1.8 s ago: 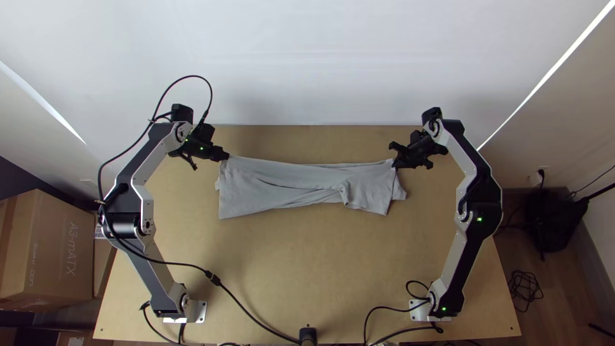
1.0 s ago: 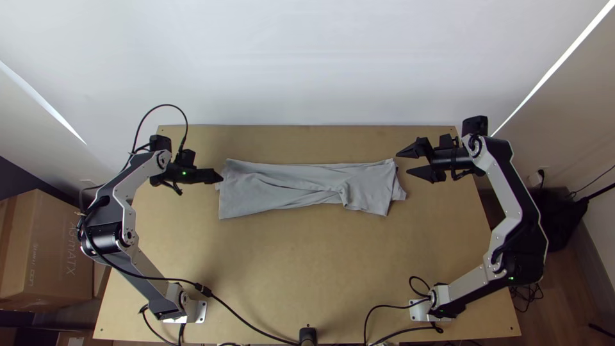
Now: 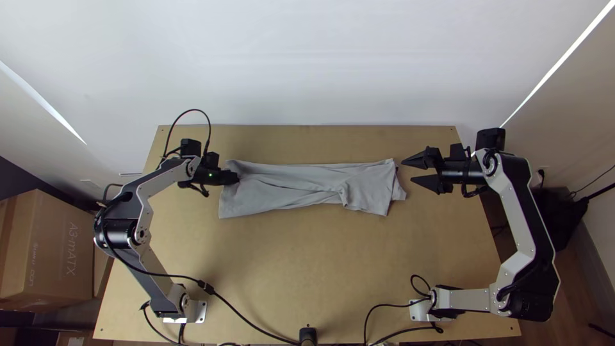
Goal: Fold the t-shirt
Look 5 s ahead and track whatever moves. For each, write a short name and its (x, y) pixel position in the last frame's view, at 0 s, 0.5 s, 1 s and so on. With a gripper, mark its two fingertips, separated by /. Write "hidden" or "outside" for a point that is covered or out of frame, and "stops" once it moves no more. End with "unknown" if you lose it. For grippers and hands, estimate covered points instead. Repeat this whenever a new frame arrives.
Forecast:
grey t-shirt: (309, 186) (254, 195) (265, 189) (281, 189) (294, 189) stops
robot's left gripper: (228, 183)/(245, 181) (170, 202)/(187, 195) (194, 172)/(214, 173) (257, 166)/(278, 170) (291, 171)/(313, 176) (329, 168)/(350, 177) (281, 104)/(307, 111) (185, 97)/(215, 96) (156, 108)/(186, 103) (147, 111)/(177, 105) (144, 109)/(174, 103)
robot's right gripper: (399, 161)/(410, 179) (395, 169)/(405, 186) (395, 172)/(406, 189) (396, 176)/(407, 193) (392, 181)/(405, 197) (372, 189)/(389, 200) (328, 165)/(349, 170) (276, 165)/(296, 162) (285, 182)/(306, 183) (329, 176)/(352, 180) (328, 165)/(348, 170)

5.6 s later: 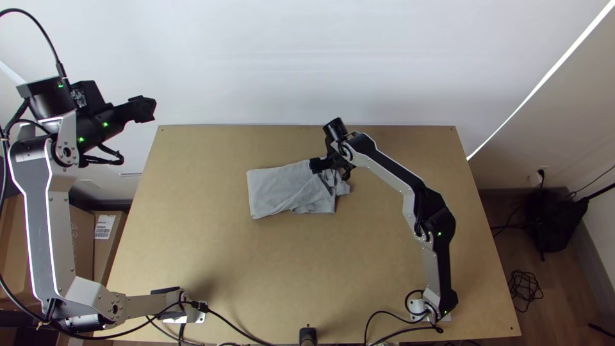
grey t-shirt: (296, 188) (296, 190) (296, 190) (296, 190) (315, 185) (363, 173) (410, 161) (430, 156) stops
robot's left gripper: (130, 110)/(161, 102) (124, 109)/(155, 100) (125, 106)/(155, 98) (125, 103)/(155, 95) (124, 103)/(154, 95) (120, 102)/(151, 94) (121, 102)/(151, 94) (118, 102)/(149, 95) (97, 104)/(132, 97) (51, 121)/(96, 115) (69, 166)/(115, 161)
robot's right gripper: (312, 168)/(335, 163) (322, 194)/(345, 187) (327, 176)/(348, 178) (319, 169)/(337, 174) (304, 179)/(321, 181) (357, 155)/(372, 165) (431, 148)/(443, 164) (464, 148)/(478, 166) (537, 88)/(568, 105) outside (576, 140)/outside

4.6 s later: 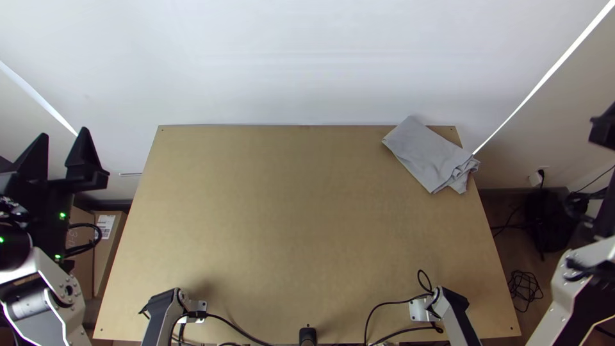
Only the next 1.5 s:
robot's left gripper: (50, 130)/(97, 124) (81, 174)/(125, 169) (146, 202)/(177, 201) (168, 213)/(195, 212)
robot's right gripper: outside (552, 152)/(599, 161) (442, 200)/(475, 195) (413, 208)/(439, 208)

